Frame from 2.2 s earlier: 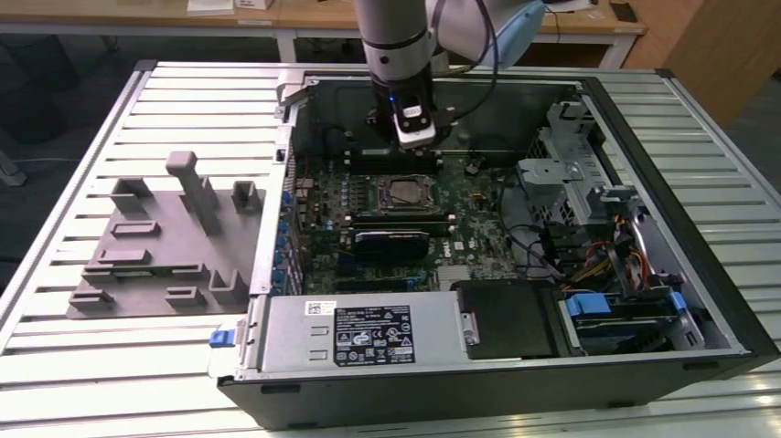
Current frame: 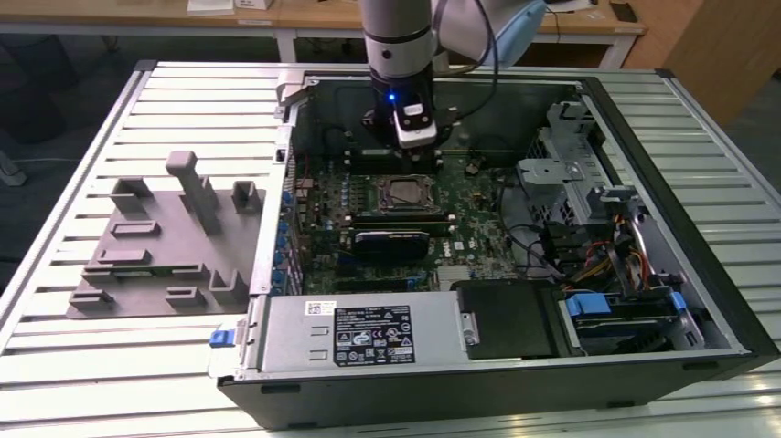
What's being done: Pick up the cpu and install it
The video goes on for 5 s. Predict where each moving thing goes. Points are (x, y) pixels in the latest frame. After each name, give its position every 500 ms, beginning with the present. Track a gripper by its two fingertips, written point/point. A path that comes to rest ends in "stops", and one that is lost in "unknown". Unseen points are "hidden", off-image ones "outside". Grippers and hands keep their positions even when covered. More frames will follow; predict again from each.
gripper: (411, 168)/(411, 168) (409, 175)/(409, 175) (407, 181)/(407, 181) stops

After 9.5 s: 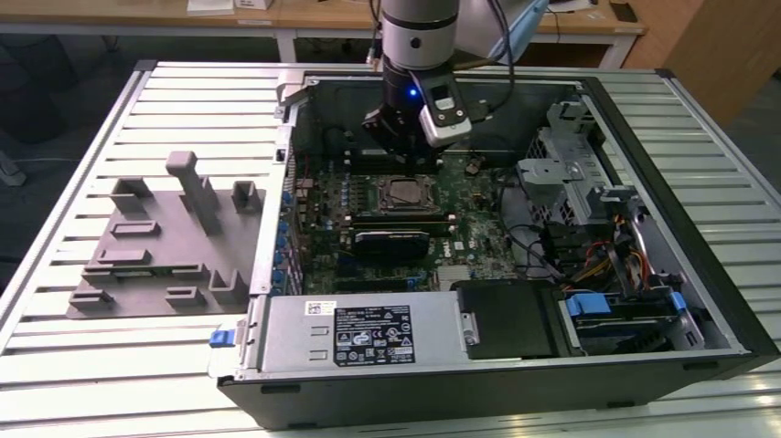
gripper: (411, 174)/(411, 174) (412, 180)/(411, 180) (413, 188)/(412, 188) (414, 195)/(413, 195) (413, 196)/(413, 196) (410, 198)/(410, 198) (404, 201)/(404, 201) (403, 202)/(403, 202) (403, 203)/(403, 203) (399, 204)/(398, 204) (395, 206)/(394, 206)

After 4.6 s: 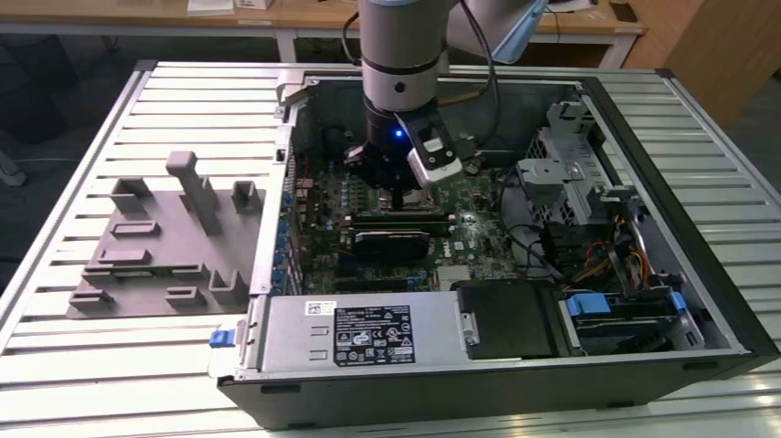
gripper: (397, 205)/(397, 205) (394, 206)/(394, 206) (392, 208)/(392, 208) (388, 208)/(388, 208) (387, 209)/(387, 209) (385, 207)/(385, 207) stops

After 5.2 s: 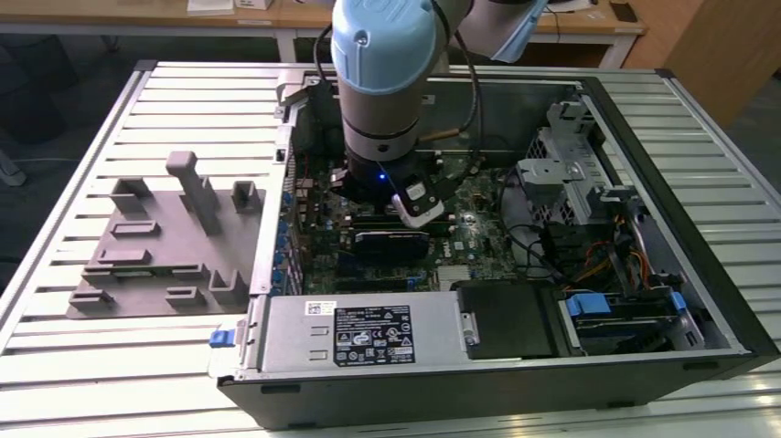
gripper: (380, 208)/(379, 208) (380, 206)/(379, 206) (378, 206)/(378, 206) (378, 206)/(378, 206) (379, 200)/(378, 200) (379, 193)/(378, 193) (379, 187)/(379, 187) (380, 185)/(379, 185) (384, 186)/(383, 186) (389, 187)/(389, 187) (394, 188)/(394, 188)

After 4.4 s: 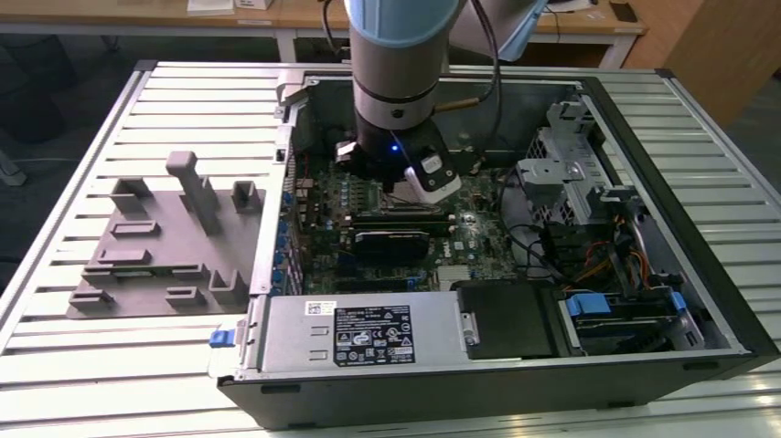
gripper: (388, 187)/(388, 187) (393, 188)/(393, 188) (397, 191)/(396, 191) (399, 195)/(398, 195) (400, 198)/(399, 198) (395, 201)/(394, 201) (388, 204)/(388, 204) (385, 206)/(385, 206) stops

